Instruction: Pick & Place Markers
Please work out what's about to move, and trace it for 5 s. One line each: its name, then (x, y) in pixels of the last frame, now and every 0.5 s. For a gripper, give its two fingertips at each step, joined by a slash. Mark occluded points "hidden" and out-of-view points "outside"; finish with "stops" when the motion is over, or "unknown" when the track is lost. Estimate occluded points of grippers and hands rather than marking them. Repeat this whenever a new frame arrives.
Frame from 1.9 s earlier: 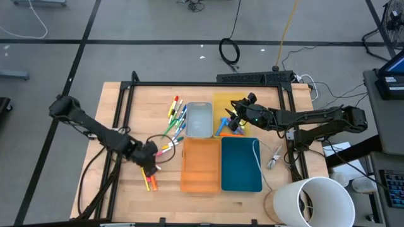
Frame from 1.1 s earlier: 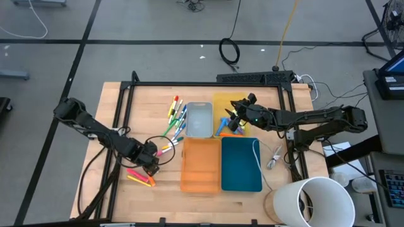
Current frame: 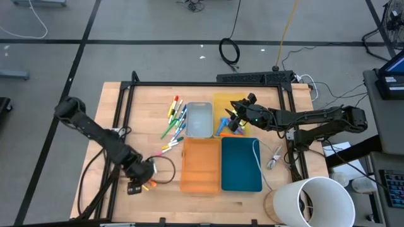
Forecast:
pink marker: hidden hidden hidden hidden (173, 166) (176, 166) (174, 168) (171, 167) (168, 165) (169, 163) (176, 152)
orange marker: (146, 179) (153, 176) (159, 173) (168, 171) (179, 170) (179, 170) (179, 172) stops
thin yellow marker: (139, 182) hidden hidden hidden (161, 158) (162, 163) hidden hidden (159, 161) stops
white marker with dark green cap: (153, 165) (158, 163) (162, 161) (170, 159) (181, 156) stops
robot's left gripper: (138, 178)/(138, 187) (129, 182)/(129, 191) (135, 169)/(133, 178) (145, 153)/(146, 162) (162, 172)/(165, 179) (167, 167)/(172, 174) (167, 163)/(173, 169) (164, 162)/(170, 168) (163, 161)/(168, 168) (165, 164)/(167, 166) (172, 144)/(173, 146)

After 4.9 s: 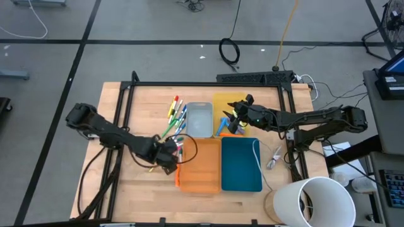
pink marker: (173, 158) (188, 131) (194, 127) (196, 122) (196, 124) (198, 125) (206, 121) (223, 118) (227, 117) (231, 119) hidden
robot's left gripper: (168, 151)/(170, 153) (193, 129)/(193, 132) (198, 126)/(198, 129) (199, 121)/(198, 124) (198, 124)/(198, 127) (196, 115)/(197, 124) (178, 108)/(183, 122) (170, 111)/(177, 123) (171, 113)/(178, 124) (171, 112)/(178, 123) (173, 130)/(177, 142)
robot's right gripper: (224, 111)/(228, 105) (224, 111)/(228, 105) (208, 125)/(209, 118) (197, 130)/(197, 123) (190, 131)/(191, 125) (191, 128)/(191, 126) (204, 126)/(204, 125) (225, 121)/(225, 119) (231, 117)/(232, 115) (228, 118)/(233, 113) (217, 125)/(219, 117)

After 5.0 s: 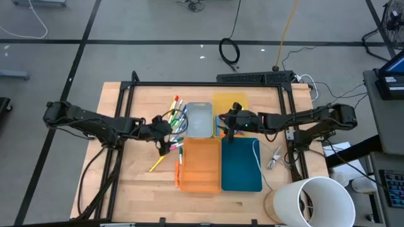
orange marker: (177, 174) (177, 174) hidden hidden hidden hidden (162, 176) (156, 178) stops
robot's left gripper: (173, 130)/(177, 142) (176, 159)/(176, 173) (174, 166)/(177, 179) (176, 166)/(178, 179) (181, 162)/(180, 176) (174, 165)/(175, 178) (161, 158)/(166, 169) (148, 172)/(158, 180) (149, 170)/(160, 177) (152, 173)/(163, 180) (149, 174)/(159, 182)

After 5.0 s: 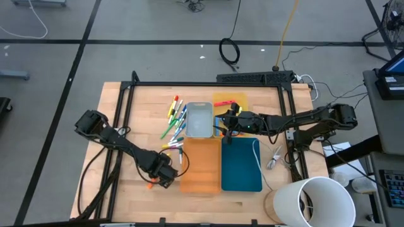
orange marker: (155, 177) (156, 178) (155, 176) (164, 159) (174, 142) (181, 130) (190, 132) (195, 133) (199, 133) (199, 131) (202, 129)
robot's left gripper: (149, 174)/(159, 182) (151, 179)/(155, 182) (153, 177)/(154, 179) (163, 156)/(163, 159) (180, 139)/(180, 142) (184, 130)/(184, 133) (194, 133)/(193, 136) (200, 135)/(200, 138) (200, 135)/(200, 138) (200, 133)/(200, 138) (198, 126)/(199, 137)
robot's right gripper: (213, 125)/(216, 117) (213, 125)/(216, 117) (213, 125)/(216, 117) (213, 125)/(216, 117) (213, 124)/(215, 117) (202, 129)/(203, 121) (196, 133)/(196, 122) (191, 138)/(191, 127) (192, 137)/(192, 131) (192, 135)/(192, 134) (197, 128)/(197, 126)

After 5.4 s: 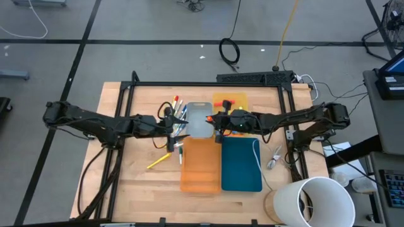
orange marker: (210, 120) (221, 115) (232, 110) hidden hidden hidden hidden hidden hidden hidden hidden
robot's left gripper: (189, 122)/(190, 134) (178, 117)/(181, 127) (178, 116)/(181, 126) (178, 117)/(181, 126) (178, 117)/(181, 126) (169, 120)/(172, 128) (165, 121)/(169, 128) (163, 125)/(167, 131) (163, 127)/(167, 133) (163, 129)/(166, 133) (162, 128)/(163, 129)
robot's right gripper: (206, 120)/(207, 118) (221, 114)/(222, 113) (225, 108)/(226, 106) stops

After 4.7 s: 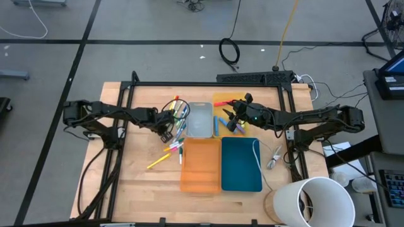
thin green marker: hidden hidden hidden (189, 121) (200, 123) (195, 123) stops
robot's left gripper: (164, 128)/(164, 129) (163, 127)/(163, 127) (167, 125)/(167, 125) (185, 122)/(186, 122) (196, 119)/(196, 119) (182, 115)/(184, 116) (160, 141)/(163, 146) (158, 154)/(159, 159) (158, 158)/(159, 164) stops

